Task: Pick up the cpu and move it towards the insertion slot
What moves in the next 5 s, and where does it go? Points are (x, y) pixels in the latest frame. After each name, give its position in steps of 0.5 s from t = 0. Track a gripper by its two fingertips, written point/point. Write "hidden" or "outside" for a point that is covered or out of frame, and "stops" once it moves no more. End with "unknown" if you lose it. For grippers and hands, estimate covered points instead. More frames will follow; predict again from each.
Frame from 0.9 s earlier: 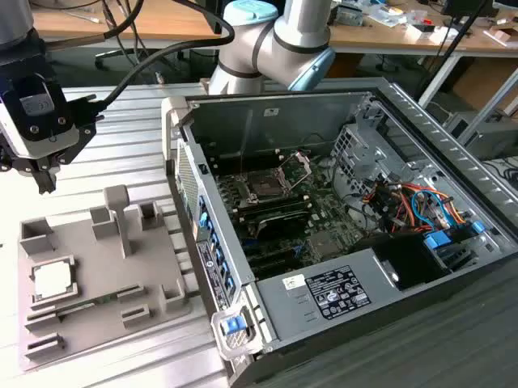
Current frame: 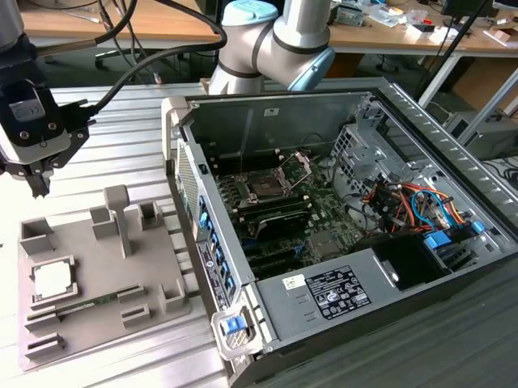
gripper: (41, 188)/(40, 188) (40, 188)/(39, 188) (39, 189)/(38, 189) (38, 189)/(37, 190) (37, 190)/(36, 190) (36, 190)/(35, 190) (35, 191)/(34, 191) (34, 191)/(33, 191) stops

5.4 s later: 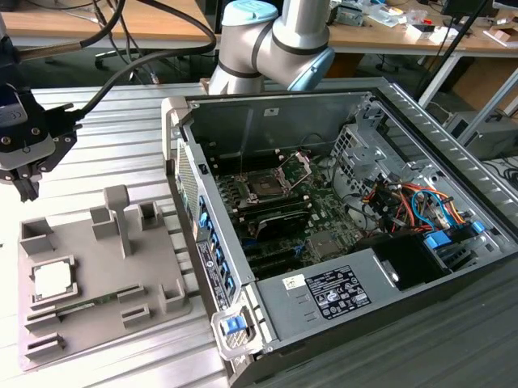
gripper: (29, 192)/(29, 192) (28, 192)/(28, 192) (27, 193)/(26, 193) (25, 193)/(25, 193) (24, 193)/(24, 193) (23, 193)/(23, 193) (22, 194)/(22, 194) (21, 194)/(21, 194) stops

